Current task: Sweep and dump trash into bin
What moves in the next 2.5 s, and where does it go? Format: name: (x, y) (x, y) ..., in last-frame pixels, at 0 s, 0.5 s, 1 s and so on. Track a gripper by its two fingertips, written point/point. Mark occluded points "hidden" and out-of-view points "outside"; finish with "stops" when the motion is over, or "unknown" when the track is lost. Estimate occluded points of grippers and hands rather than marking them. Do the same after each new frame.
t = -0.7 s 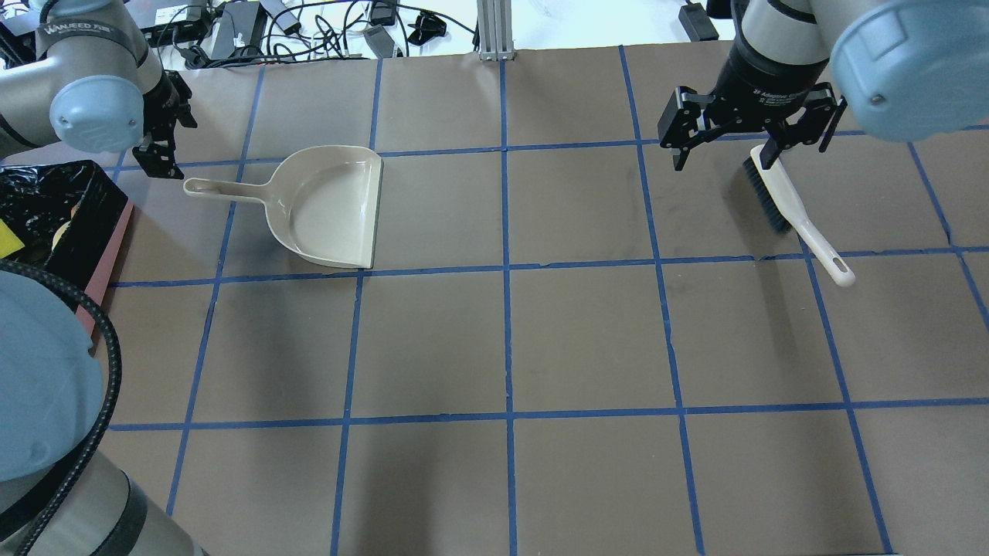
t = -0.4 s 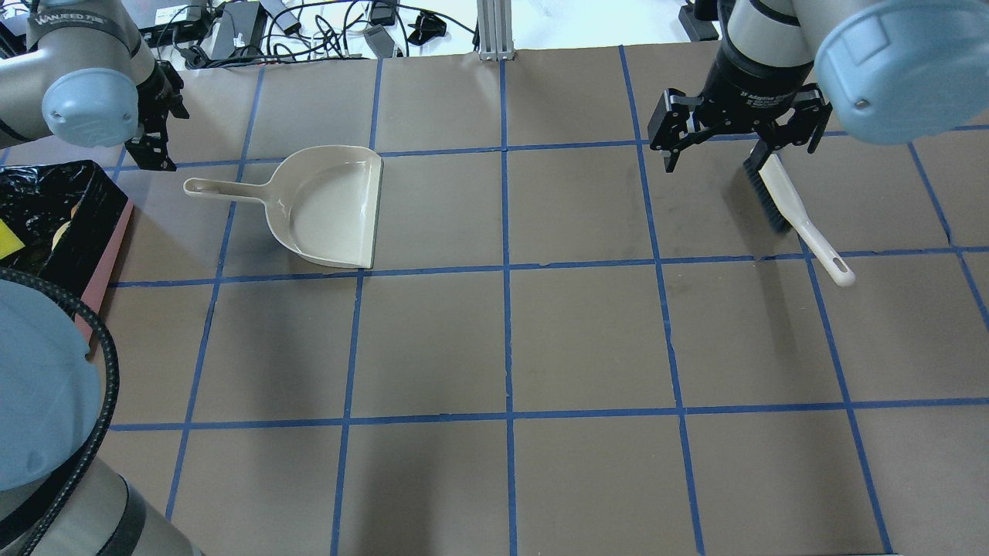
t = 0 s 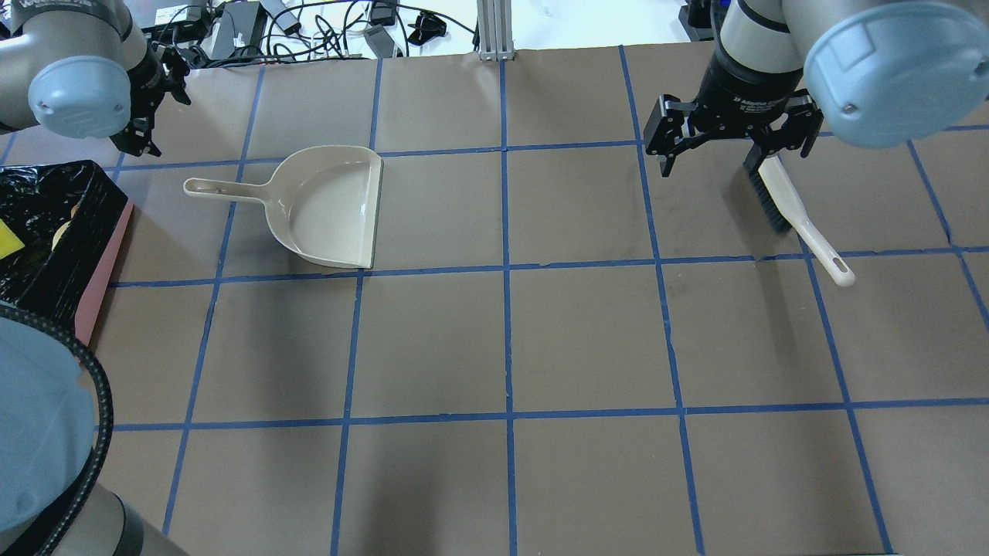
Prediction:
robot's left gripper: (156, 153)/(183, 105) (167, 118)/(219, 81) (199, 109)/(266, 87) (237, 128)/(307, 119) (267, 142)/(338, 139) (271, 163)/(340, 164)
robot's right gripper: (666, 171)/(745, 169) (661, 177)/(737, 176) (659, 179)/(735, 177) (659, 177)/(734, 175) (657, 150)/(732, 148) (662, 136)/(739, 134)

